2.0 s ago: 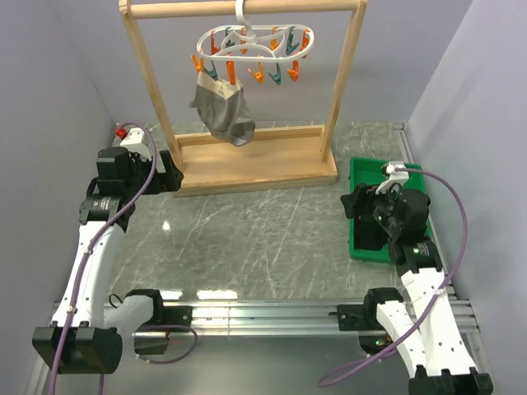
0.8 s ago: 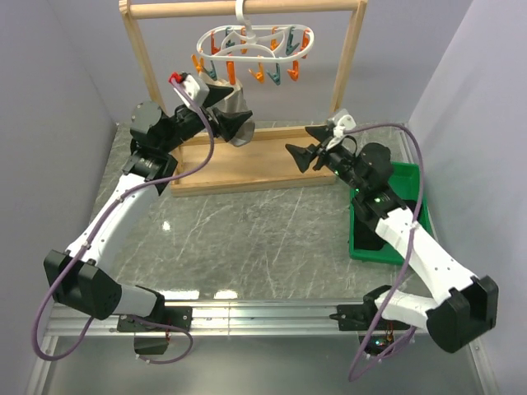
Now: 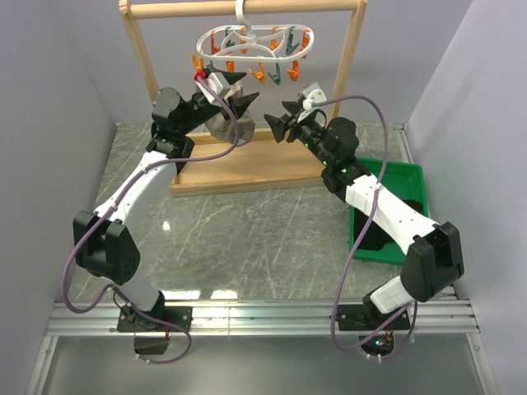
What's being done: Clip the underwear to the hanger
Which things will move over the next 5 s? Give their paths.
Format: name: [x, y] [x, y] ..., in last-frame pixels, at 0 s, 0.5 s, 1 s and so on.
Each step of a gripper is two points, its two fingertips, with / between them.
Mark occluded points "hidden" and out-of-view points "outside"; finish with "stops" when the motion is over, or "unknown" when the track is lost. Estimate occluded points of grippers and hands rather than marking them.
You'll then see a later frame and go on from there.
black underwear: [385, 221] [385, 221] [385, 221] [385, 221] [385, 221] [385, 220] [382, 218] [319, 179] [273, 209] stops
white hanger with coloured clips: [254, 45] [254, 45] [254, 45] [254, 45] [254, 45] [254, 45] [254, 45] [253, 44] [252, 44] [249, 44] [241, 43]
grey underwear with beige waistband: [225, 109] [225, 109] [224, 109] [224, 109] [224, 109] [224, 109] [224, 109] [221, 108] [221, 108] [216, 105] [207, 105]
robot's left gripper: [246, 74]/[258, 92] [248, 66]/[258, 79] [254, 69]/[257, 73] [254, 70]/[257, 74] [254, 69]/[257, 73] [253, 69]/[256, 72] [252, 69]/[255, 72] [250, 70]/[253, 73] stops
robot's right gripper: [265, 114]/[281, 102] [263, 108]/[279, 97] [260, 97]/[277, 86] [296, 133]/[313, 121] [368, 209]/[383, 204] [363, 199]/[377, 200] [364, 203]/[364, 203] [312, 168]/[312, 168] [253, 208]/[259, 202] [256, 85]/[266, 77] [255, 92]/[266, 82]

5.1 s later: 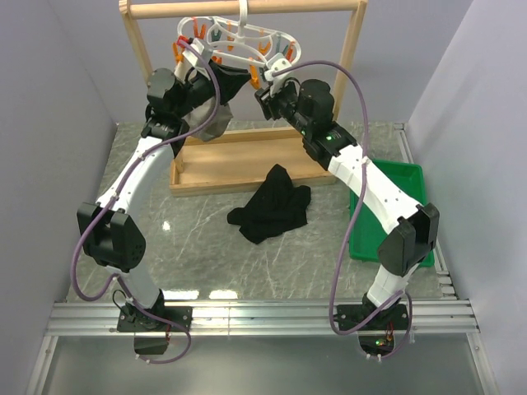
grey underwear with beige waistband: [205, 105] [217, 106] [213, 111] [214, 113] [215, 115] [217, 112] [217, 110] [217, 109] stops
robot's left gripper: [247, 72]/[249, 74] [248, 70]/[250, 72] [249, 70]/[252, 71] [240, 59]/[250, 63] [247, 66]/[256, 69] [253, 65]/[260, 66] [257, 65]/[262, 65] [259, 64]/[262, 64] [251, 65]/[258, 63] [254, 66]/[259, 63] [258, 64]/[262, 62]
robot's right gripper: [255, 94]/[267, 84] [251, 86]/[266, 74] [254, 83]/[258, 80] [255, 83]/[259, 81] [252, 85]/[256, 83] stops

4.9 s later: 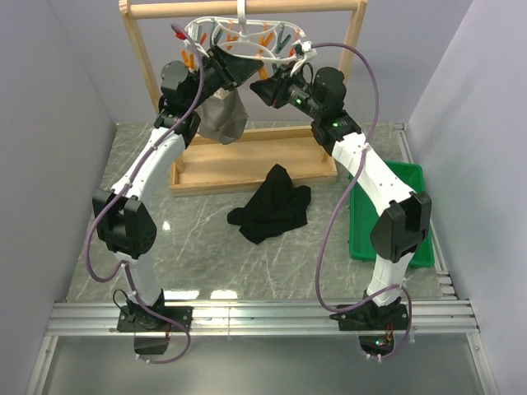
black underwear: [273, 207] [273, 207] [273, 207] [273, 207] [273, 207] [273, 207] [273, 207] [273, 208] [266, 233] stops
robot's right gripper: [250, 85]/[254, 84] [251, 85]/[254, 84] [250, 85]/[254, 84] [250, 87]/[254, 85] [255, 121]/[264, 115] [258, 174]/[267, 166] [256, 205]/[262, 197] [249, 223]/[249, 223] [248, 249]/[248, 246] [238, 243]/[242, 227] [241, 261]/[243, 246]

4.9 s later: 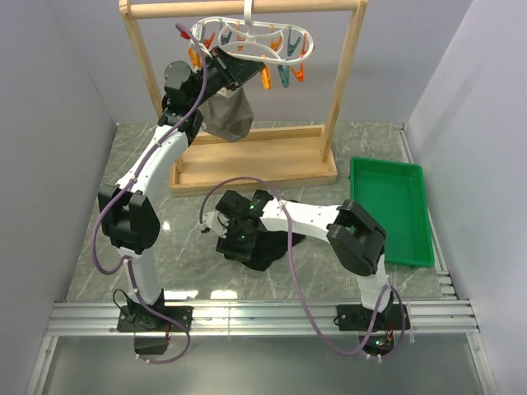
black underwear: [264, 235] [268, 221] [272, 180] [279, 142] [275, 139] [276, 137] [275, 130] [272, 126] [271, 121] [275, 119] [271, 122]
robot's right gripper: [239, 261]/[242, 244] [249, 226]/[249, 226] [274, 138]/[274, 138] [281, 102]/[281, 102] [276, 104]/[276, 104] [278, 104]/[278, 104] [279, 94]/[279, 94] [275, 89]/[275, 89] [272, 83]/[272, 83] [271, 78]/[271, 78] [268, 83]/[268, 83]

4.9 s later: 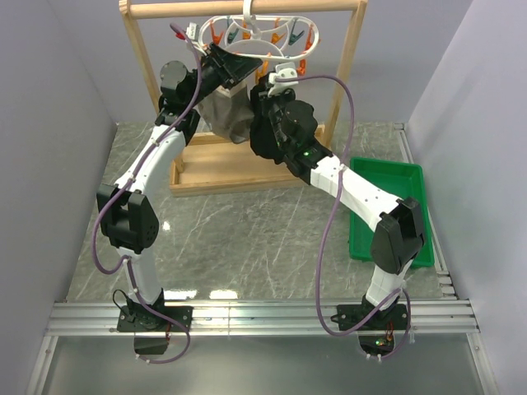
black underwear: [272, 121] [267, 128] [268, 127] [267, 127] [264, 130] [265, 128] [265, 128] [256, 132] [246, 135] [258, 130] [246, 134]
grey underwear with beige waistband: [226, 106] [225, 107] [225, 104] [226, 106] [226, 106] [227, 106] [230, 103] [226, 96] [220, 92] [221, 88] [226, 87]
robot's left gripper: [257, 63]/[261, 60] [252, 62]/[256, 58] [246, 66]/[252, 64] [233, 85]/[245, 90] [253, 99]/[263, 112] [259, 96]/[267, 110] [260, 82]/[267, 92] [269, 84]/[275, 93] [280, 87]/[285, 94] [284, 84]/[287, 88] [283, 84]/[286, 87]
robot's right gripper: [268, 81]/[268, 81] [264, 91]/[266, 90] [264, 105]/[277, 98] [293, 123]/[311, 115] [299, 102]/[314, 93] [288, 82]/[301, 71] [291, 79]/[294, 75] [279, 91]/[283, 87] [280, 94]/[283, 91] [276, 100]/[279, 96] [282, 101]/[289, 94]

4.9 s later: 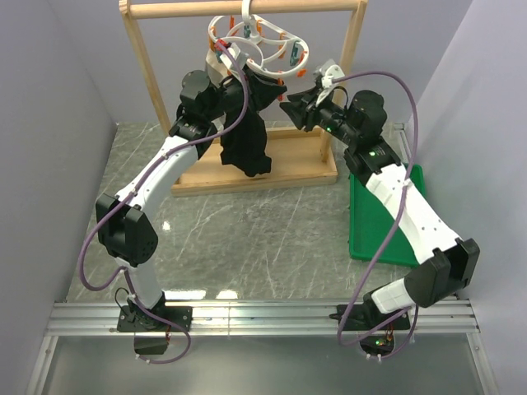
grey underwear with beige waistband: [226, 87] [225, 87] [224, 87] [222, 87] [214, 86] [218, 86] [214, 86] [219, 85] stops
robot's left gripper: [283, 84]/[286, 87] [283, 84]/[286, 87] [282, 84]/[285, 87] [281, 82]/[284, 86] [280, 86]/[287, 95] [280, 89]/[288, 100] [279, 92]/[286, 101] [280, 92]/[282, 95] [280, 93]/[282, 96] stops
robot's right gripper: [281, 102]/[287, 96] [286, 79]/[292, 74] [278, 84]/[284, 80] [276, 79]/[281, 76] [274, 79]/[278, 77] [275, 79]/[276, 78] [274, 79]/[276, 78] [266, 85]/[278, 78] [259, 88]/[273, 80] stops

